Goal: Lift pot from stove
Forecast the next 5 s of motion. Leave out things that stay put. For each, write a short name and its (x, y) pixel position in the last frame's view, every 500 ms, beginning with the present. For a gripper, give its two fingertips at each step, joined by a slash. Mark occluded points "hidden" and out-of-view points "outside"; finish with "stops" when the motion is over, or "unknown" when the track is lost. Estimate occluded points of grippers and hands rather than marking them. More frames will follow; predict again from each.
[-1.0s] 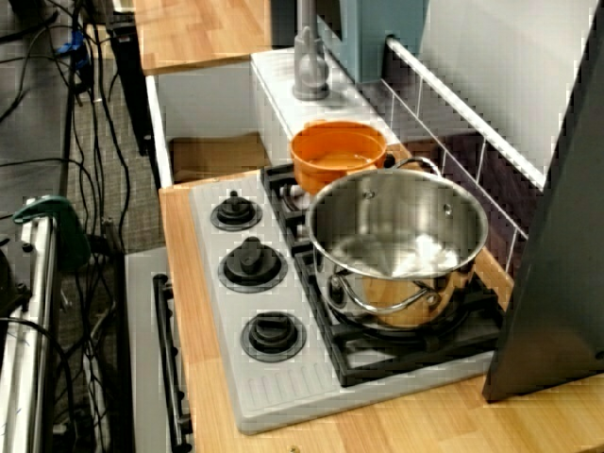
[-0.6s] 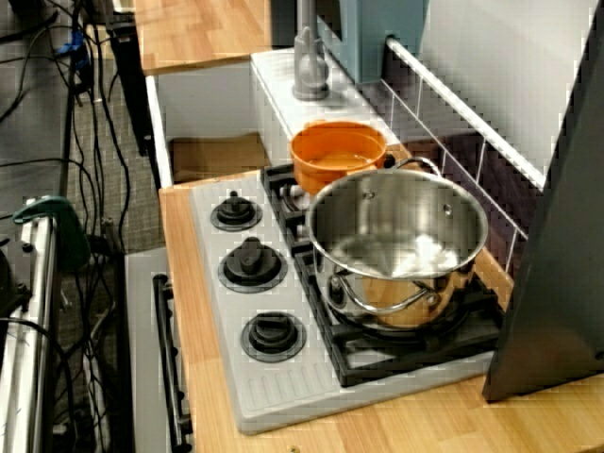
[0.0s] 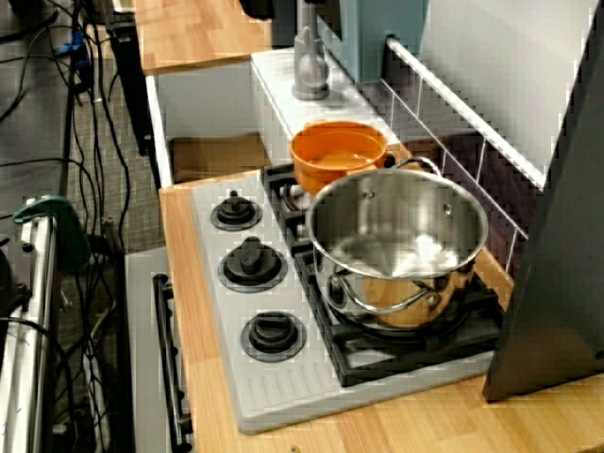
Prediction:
orange pot: (338, 159) (338, 159) (338, 159) (338, 159) (338, 159) (332, 159) (321, 157) (315, 146) (313, 129) (311, 108) (308, 83)
black gripper: (261, 17)/(318, 2) (271, 67)/(326, 51) (280, 114)/(332, 99) (264, 154)/(313, 141) (262, 164)/(311, 150) (264, 176)/(304, 161) (270, 185)/(294, 175) (272, 175)/(287, 168) (269, 157)/(284, 150) (264, 135)/(281, 128) (260, 111)/(276, 103)

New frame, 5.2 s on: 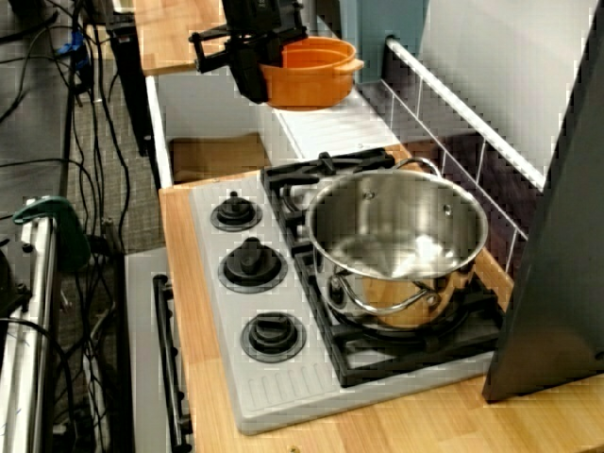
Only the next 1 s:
orange pot: (307, 74) (302, 47) (300, 17)
black gripper: (258, 101)/(275, 93) (250, 76)/(267, 68) (248, 47)/(265, 40)

